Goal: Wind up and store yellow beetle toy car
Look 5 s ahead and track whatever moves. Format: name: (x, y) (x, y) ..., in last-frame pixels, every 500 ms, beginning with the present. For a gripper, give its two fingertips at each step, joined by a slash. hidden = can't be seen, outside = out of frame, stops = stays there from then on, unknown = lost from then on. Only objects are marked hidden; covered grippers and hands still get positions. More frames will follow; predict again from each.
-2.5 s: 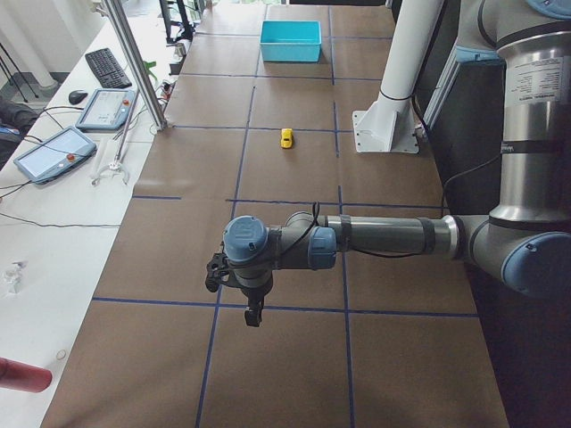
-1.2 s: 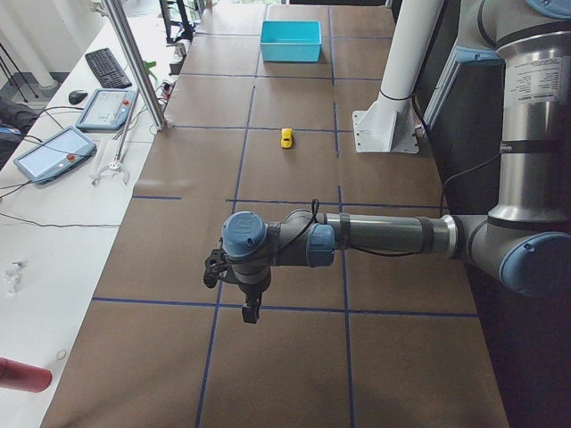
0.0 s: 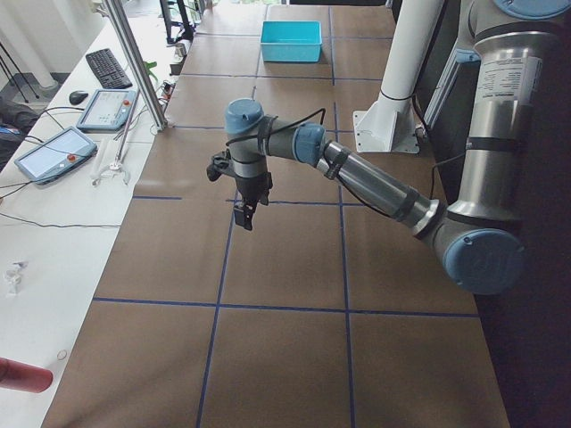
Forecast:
robot's left gripper: (248, 227)/(263, 204) (241, 168)/(262, 155) (254, 142)/(277, 135) (276, 128)/(299, 127) (286, 130)/(306, 132) (280, 129)/(300, 132) (273, 125)/(292, 127) (277, 127)/(296, 128) (279, 129)/(298, 131) stops

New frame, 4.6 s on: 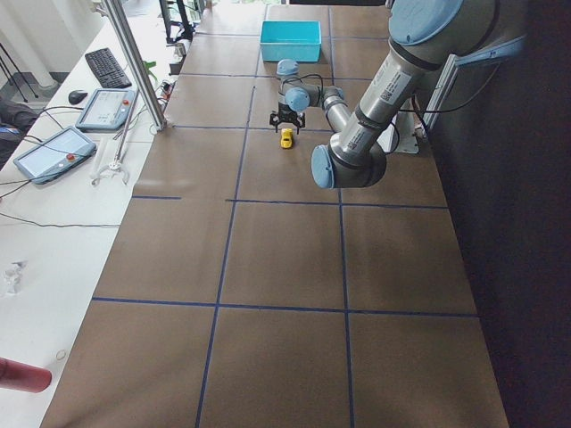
yellow beetle toy car: (286, 138) (286, 138) (285, 137) (282, 133) (280, 132) (279, 134) (280, 140) (275, 153) (276, 149) (282, 124) (285, 73)
robot's left gripper: (278, 132)/(297, 133) (280, 133)/(296, 134) (282, 135)/(292, 136) (277, 129)/(288, 131) (275, 126)/(286, 127) (276, 128)/(286, 130) (277, 135)/(287, 137) (271, 148)/(282, 150) (266, 158)/(280, 159) (261, 160)/(282, 162) (259, 163)/(281, 164)

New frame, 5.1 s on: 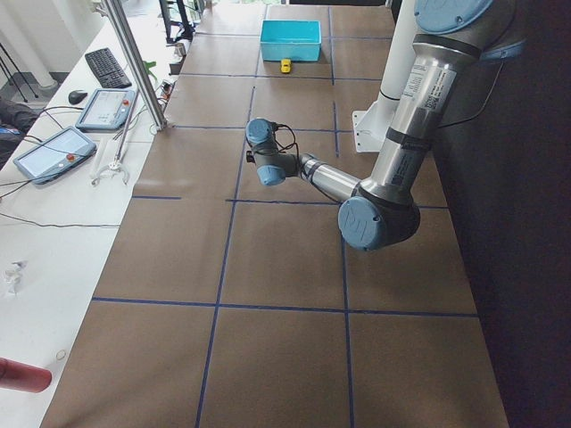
robot's left gripper: (258, 164)/(280, 164) (247, 177)/(270, 172) (239, 201)/(262, 188) (231, 236)/(250, 216) (234, 271)/(249, 246) (258, 311)/(266, 280) (277, 323)/(281, 289) (276, 326)/(280, 292) (272, 326)/(279, 293) (275, 322)/(281, 289) (275, 323)/(281, 289)
robot's right gripper: (296, 4)/outside (296, 4)/outside (295, 4)/outside (295, 3)/outside (293, 3)/outside (287, 7)/(280, 0) (284, 28)/(273, 22) (288, 48)/(272, 43) (293, 60)/(277, 57) (297, 67)/(281, 66) (297, 69)/(281, 68)

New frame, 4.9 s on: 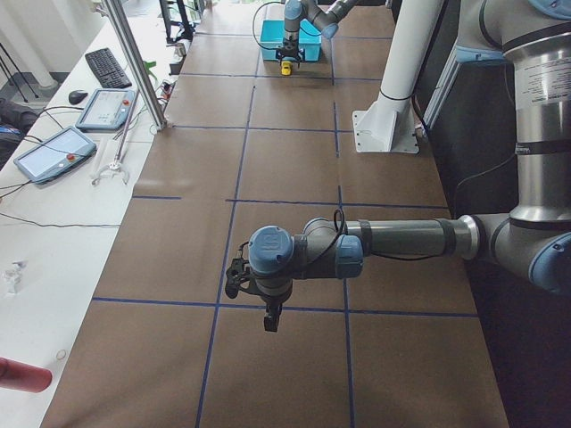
yellow beetle toy car: (285, 68) (285, 64) (284, 61) (286, 54) (289, 45) (292, 36) (293, 34) (291, 36) (290, 38) stops
robot's left gripper: (275, 323)/(281, 289) (275, 323)/(281, 289) (271, 319)/(278, 286) (270, 318)/(277, 284) (268, 315)/(276, 282) (268, 315)/(275, 282) (268, 315)/(275, 282) stops
robot's right gripper: (297, 69)/(281, 68) (293, 70)/(282, 69) (289, 68)/(281, 67) (291, 49)/(283, 48) (296, 35)/(288, 34) (296, 34)/(288, 34) (294, 40)/(286, 40) (292, 43)/(285, 43) (292, 46)/(284, 46) (295, 47)/(283, 47) (296, 36)/(281, 35)

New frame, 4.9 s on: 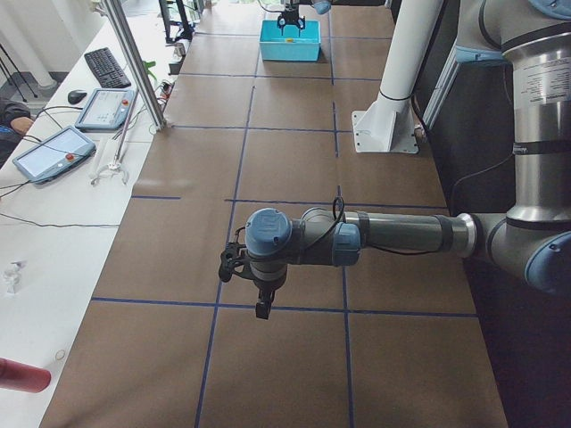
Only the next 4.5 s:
robot's left gripper: (267, 311)/(275, 278) (262, 307)/(271, 275) (250, 303)/(260, 271) (245, 304)/(256, 273) (247, 306)/(258, 274) (252, 309)/(262, 277) (254, 310)/(263, 278) (255, 312)/(265, 281) (260, 317)/(268, 285) (261, 318)/(269, 286)
robot's right gripper: (297, 39)/(282, 39) (298, 21)/(283, 19) (297, 7)/(288, 2) (292, 2)/outside outside outside (296, 5)/outside (296, 7)/outside (293, 5)/outside (292, 4)/outside

